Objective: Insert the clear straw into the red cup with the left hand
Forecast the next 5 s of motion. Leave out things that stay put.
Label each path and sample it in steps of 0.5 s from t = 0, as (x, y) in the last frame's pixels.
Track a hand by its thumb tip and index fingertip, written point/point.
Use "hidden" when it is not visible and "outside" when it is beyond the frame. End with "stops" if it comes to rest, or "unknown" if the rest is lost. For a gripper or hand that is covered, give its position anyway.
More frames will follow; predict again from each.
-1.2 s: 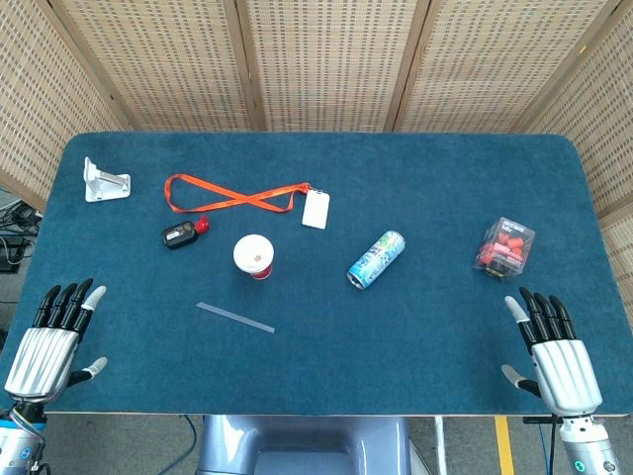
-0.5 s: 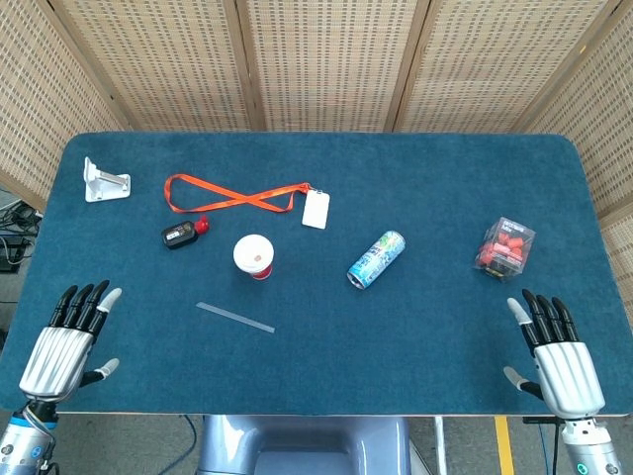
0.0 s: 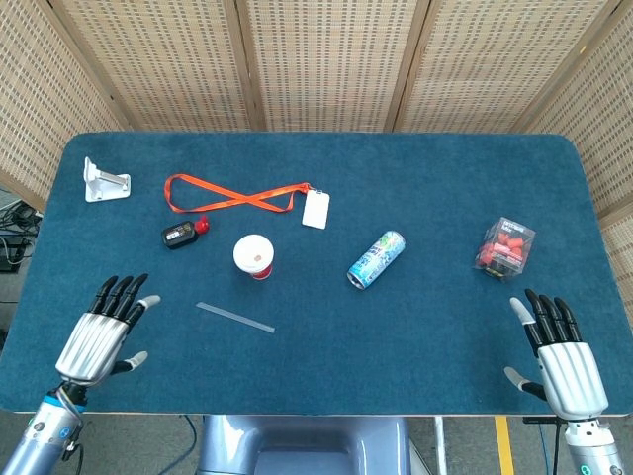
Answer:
left robot hand: (146, 354)/(158, 298) (199, 342)/(214, 308) (224, 338)/(240, 310) (235, 340)/(251, 315) (243, 340)/(260, 316) (247, 338)/(263, 316) (250, 336)/(265, 316) (252, 334)/(266, 316) (251, 333)/(264, 317) stops

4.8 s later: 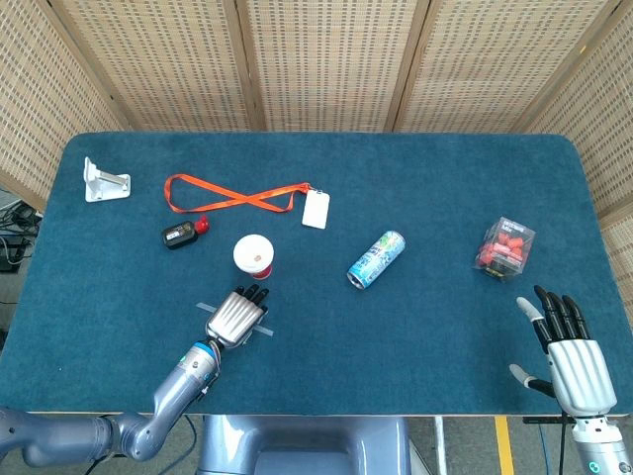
clear straw: (235, 319) (238, 321) (253, 322) (268, 306) (252, 275) (233, 254) (242, 246) (255, 243) (259, 245) (255, 253) (255, 258)
left robot hand: (250, 332)/(260, 320) (252, 335)/(262, 322) (269, 334)/(275, 323) (285, 316)/(287, 307) (268, 280)/(268, 270) (239, 250)/(240, 241) (245, 242)/(246, 233) (258, 240)/(259, 231) (263, 241)/(264, 233) (257, 249)/(258, 240) (258, 261)/(254, 214)

